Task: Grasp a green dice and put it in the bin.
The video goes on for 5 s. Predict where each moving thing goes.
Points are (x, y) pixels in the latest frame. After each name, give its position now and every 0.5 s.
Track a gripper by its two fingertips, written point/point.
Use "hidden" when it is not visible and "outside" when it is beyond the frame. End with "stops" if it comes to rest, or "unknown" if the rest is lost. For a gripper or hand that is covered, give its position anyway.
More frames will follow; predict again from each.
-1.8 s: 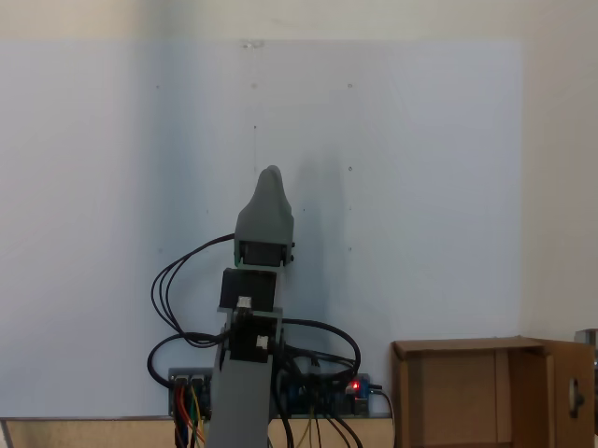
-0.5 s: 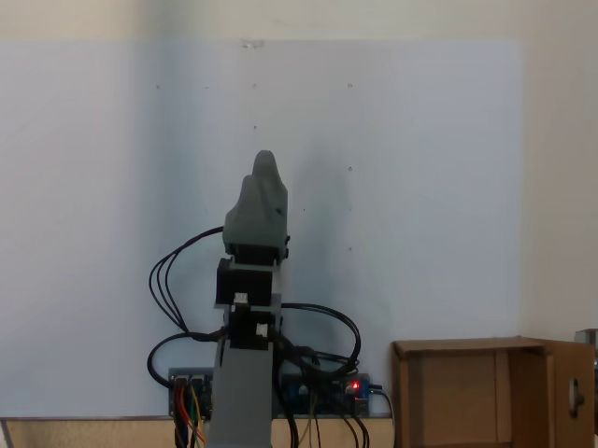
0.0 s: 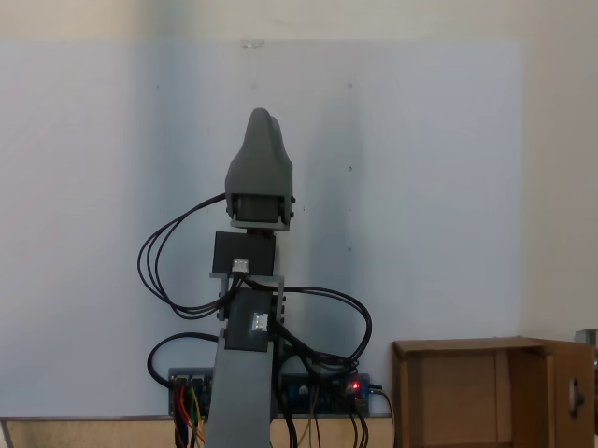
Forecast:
gripper: (259, 105)/(265, 118) (280, 118)/(266, 150) (272, 118)/(258, 158) (256, 167)/(246, 215) (253, 194)/(244, 244) (268, 215)/(256, 264) (261, 223)/(252, 272) (262, 216)/(253, 264) (261, 217)/(253, 265) (252, 227)/(248, 274) (254, 225)/(250, 272)

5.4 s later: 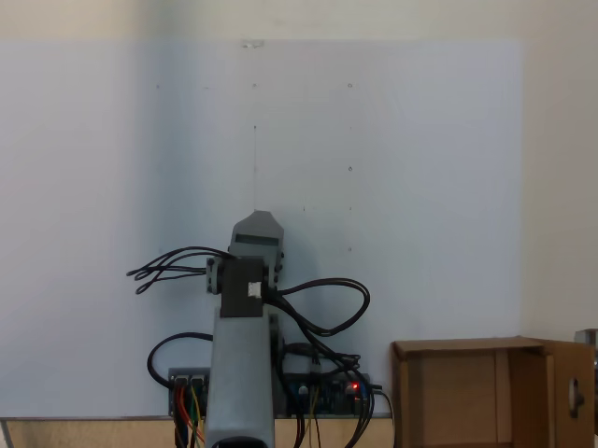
green dice: hidden hidden hidden hidden hidden hidden hidden (477, 410) (486, 402) (469, 382) (461, 376)
gripper: (258, 223)/(252, 269) (260, 223)/(253, 268) (257, 224)/(252, 268) (253, 244)/(251, 268) (256, 209)/(252, 233) (275, 182)/(267, 208) (383, 236)/(363, 255) (478, 392)/(448, 388) (536, 427)/(505, 417) (580, 369)/(524, 364) (490, 147)/(445, 176)

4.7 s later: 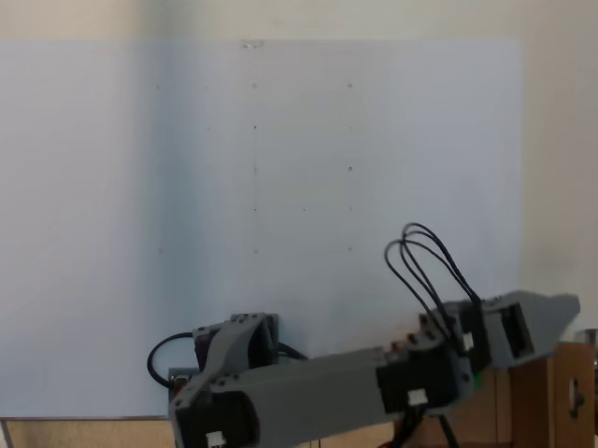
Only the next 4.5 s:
gripper: (582, 293)/(522, 297) (384, 79)/(359, 122) (269, 107)/(267, 147) (262, 99)/(263, 121) (251, 111)/(254, 121) (261, 134)/(263, 132) (269, 147)/(271, 141) (268, 167)/(270, 158) (268, 169)/(270, 162) (268, 170)/(269, 166)

